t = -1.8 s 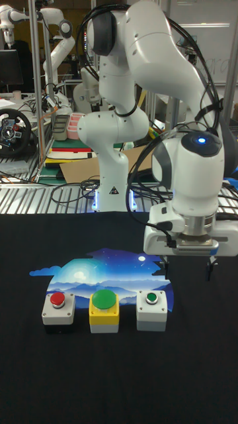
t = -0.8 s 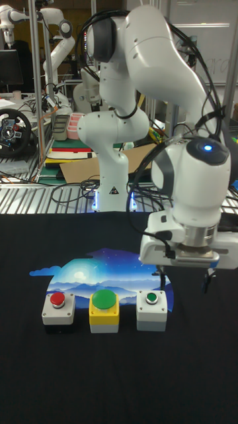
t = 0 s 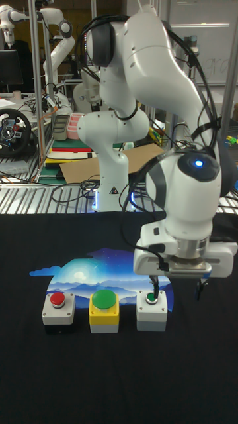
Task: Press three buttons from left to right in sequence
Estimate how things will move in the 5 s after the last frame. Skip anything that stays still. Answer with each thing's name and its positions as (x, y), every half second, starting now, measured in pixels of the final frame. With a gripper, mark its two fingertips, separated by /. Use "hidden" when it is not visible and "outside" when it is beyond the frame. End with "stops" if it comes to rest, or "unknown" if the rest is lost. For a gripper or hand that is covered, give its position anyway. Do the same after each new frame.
robot gripper: (156, 298)/(197, 300) (155, 297)/(196, 300) (153, 298)/(193, 299) (152, 298)/(191, 299) stops

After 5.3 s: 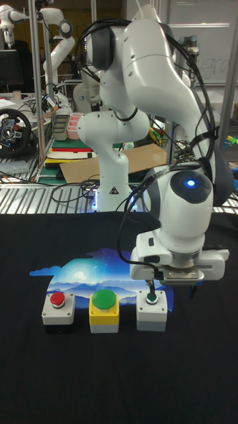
robot gripper: (152, 298)/(191, 298) (152, 298)/(191, 298) (152, 298)/(191, 298) (152, 299)/(191, 299) (152, 299)/(191, 300) (152, 299)/(191, 300) (153, 298)/(191, 299) (154, 296)/(192, 297) (155, 294)/(194, 295) (152, 288)/(191, 289) (149, 282)/(188, 283)

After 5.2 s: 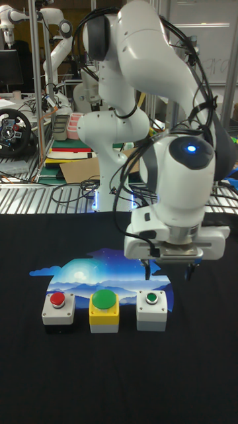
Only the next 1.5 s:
robot gripper: (148, 279)/(187, 280) (133, 272)/(173, 272) (114, 263)/(155, 262) (96, 253)/(138, 252)

